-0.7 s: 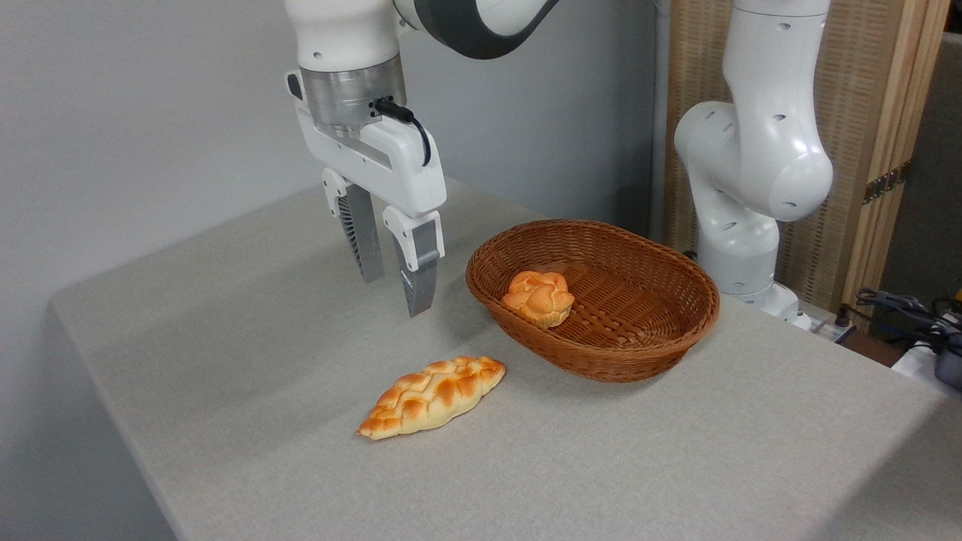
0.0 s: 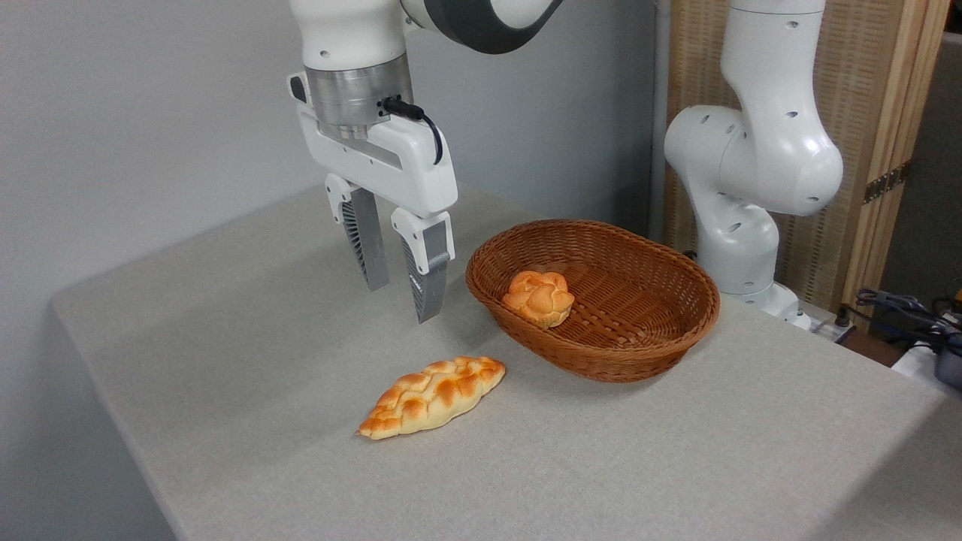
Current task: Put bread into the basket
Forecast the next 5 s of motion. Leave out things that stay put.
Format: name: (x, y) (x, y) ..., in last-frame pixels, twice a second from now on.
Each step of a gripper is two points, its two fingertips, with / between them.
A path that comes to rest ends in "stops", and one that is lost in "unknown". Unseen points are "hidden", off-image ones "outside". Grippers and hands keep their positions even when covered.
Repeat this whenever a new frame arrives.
long braided bread: (431, 397) (431, 397) (431, 397) (431, 397) (431, 397) (431, 397) (422, 362) (469, 283) (540, 247) (566, 260) (570, 280)
robot gripper: (379, 287)/(428, 319) (401, 307)/(449, 343) (421, 334)/(465, 371) (421, 374)/(460, 407) (425, 384)/(454, 411) (430, 388)/(448, 407) (419, 349)/(439, 369) (464, 271)/(485, 291) (537, 240)/(548, 258) (563, 247)/(571, 277) (557, 234)/(571, 281)

